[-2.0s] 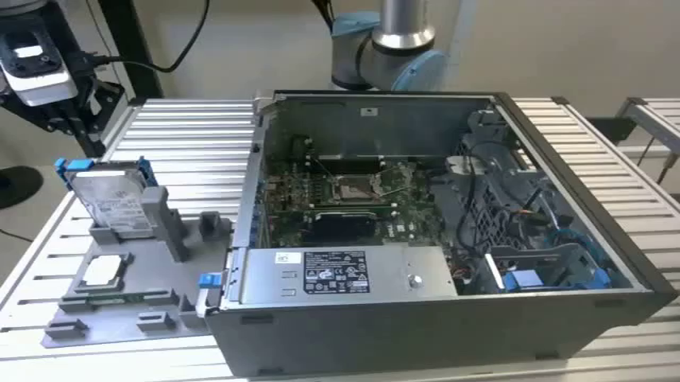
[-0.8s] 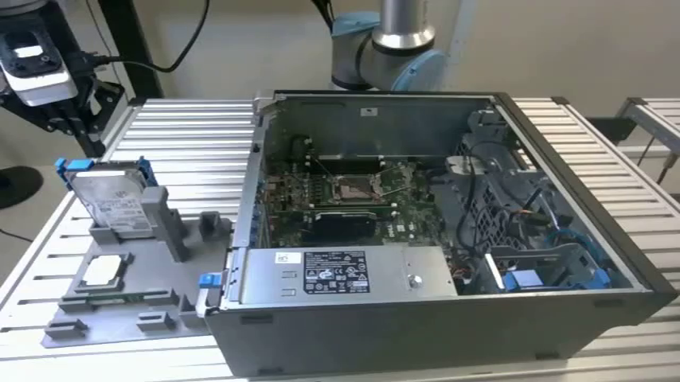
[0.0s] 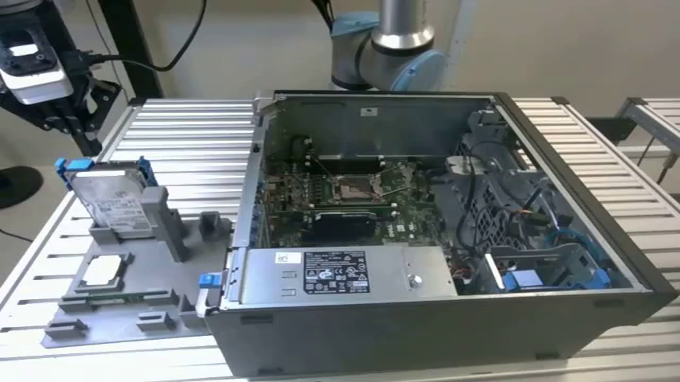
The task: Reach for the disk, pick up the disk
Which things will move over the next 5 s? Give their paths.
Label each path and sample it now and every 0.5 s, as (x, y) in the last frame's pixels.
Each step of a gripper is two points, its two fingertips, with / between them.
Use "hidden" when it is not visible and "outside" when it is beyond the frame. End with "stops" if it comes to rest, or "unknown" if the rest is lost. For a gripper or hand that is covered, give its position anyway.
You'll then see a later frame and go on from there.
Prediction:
black two-finger gripper: (89, 155)/(98, 154) (79, 155)/(87, 153) (72, 154)/(81, 152) (68, 154)/(78, 152) stops

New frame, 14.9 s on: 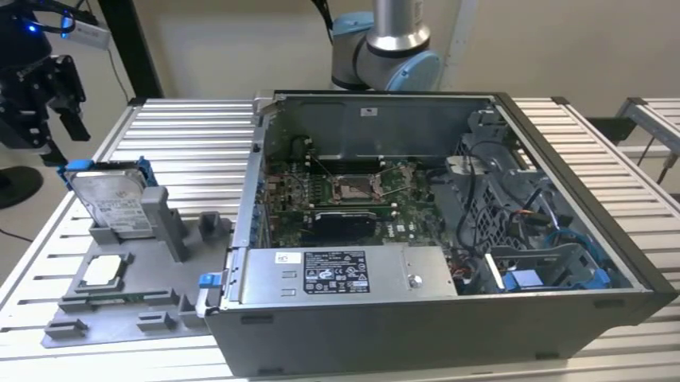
black two-finger gripper: (55, 166)/(82, 139) (55, 167)/(82, 138) (56, 170)/(84, 140) (60, 175)/(87, 145) (64, 180)/(91, 150) (68, 185)/(93, 154) (71, 191)/(97, 160) (75, 196)/(100, 165) (79, 201)/(103, 170) (83, 205)/(105, 175) (85, 209)/(108, 179)

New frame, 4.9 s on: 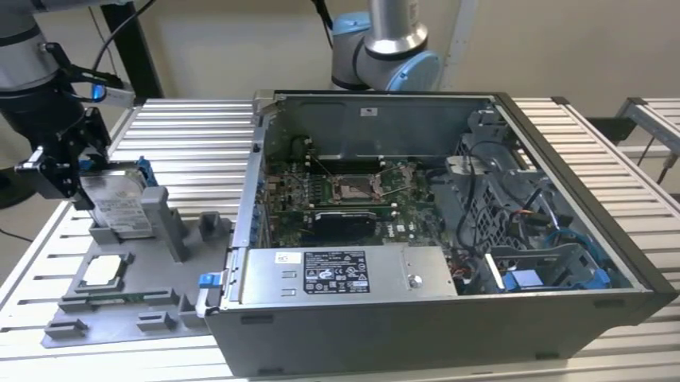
black two-finger gripper: (85, 209)/(107, 178) (86, 211)/(109, 180) (87, 213)/(110, 182) (88, 214)/(110, 183) (88, 214)/(110, 184) (88, 214)/(110, 184) (89, 213)/(110, 185) (95, 209)/(106, 193) stops

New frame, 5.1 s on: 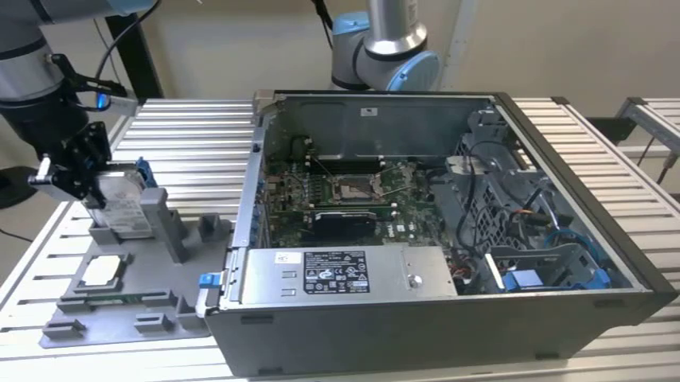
hard disk in blue caddy: (118, 201) (117, 198) (115, 196) (114, 194) (113, 191) (111, 189) (110, 187) (109, 184) (108, 182) stops
black two-finger gripper: (97, 208)/(104, 196) (96, 206)/(103, 194) (94, 203)/(101, 192) (92, 201)/(100, 189) (90, 198)/(98, 187) (88, 196)/(96, 184) (86, 193)/(94, 181) (85, 190)/(93, 179) (83, 188)/(91, 176) stops

